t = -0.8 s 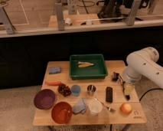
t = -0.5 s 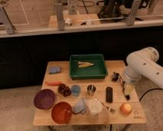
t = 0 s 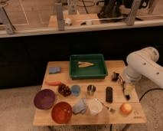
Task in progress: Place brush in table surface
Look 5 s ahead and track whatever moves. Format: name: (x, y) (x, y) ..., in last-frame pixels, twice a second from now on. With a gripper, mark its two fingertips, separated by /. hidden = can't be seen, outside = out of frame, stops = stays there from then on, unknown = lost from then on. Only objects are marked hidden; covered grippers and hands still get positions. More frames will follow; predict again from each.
black-handled dish brush: (122, 85) (122, 85) (122, 85) (122, 85) (122, 85) (122, 85) (122, 85) (122, 85) (123, 86) (123, 83) (125, 79)
robot's right gripper: (126, 94)/(121, 76) (126, 94)/(121, 76) (126, 94)/(121, 76) (124, 92)/(120, 74) (119, 82)/(117, 67) (121, 82)/(121, 69) (122, 85)/(124, 72) (121, 87)/(123, 77) (120, 84)/(121, 81) (121, 81)/(121, 80) (121, 75)/(121, 74)

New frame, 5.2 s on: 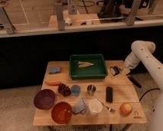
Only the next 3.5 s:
black-handled dish brush: (125, 76) (127, 73) (126, 74) (124, 76) (124, 77) (125, 78) (124, 81) (123, 81)
robot's right gripper: (122, 73)/(122, 72) (124, 70)/(124, 69) (124, 70)/(124, 69) (122, 72)/(123, 71) (123, 73)/(124, 73) (124, 75)/(124, 75) (122, 79)/(125, 75) (118, 82)/(125, 73)

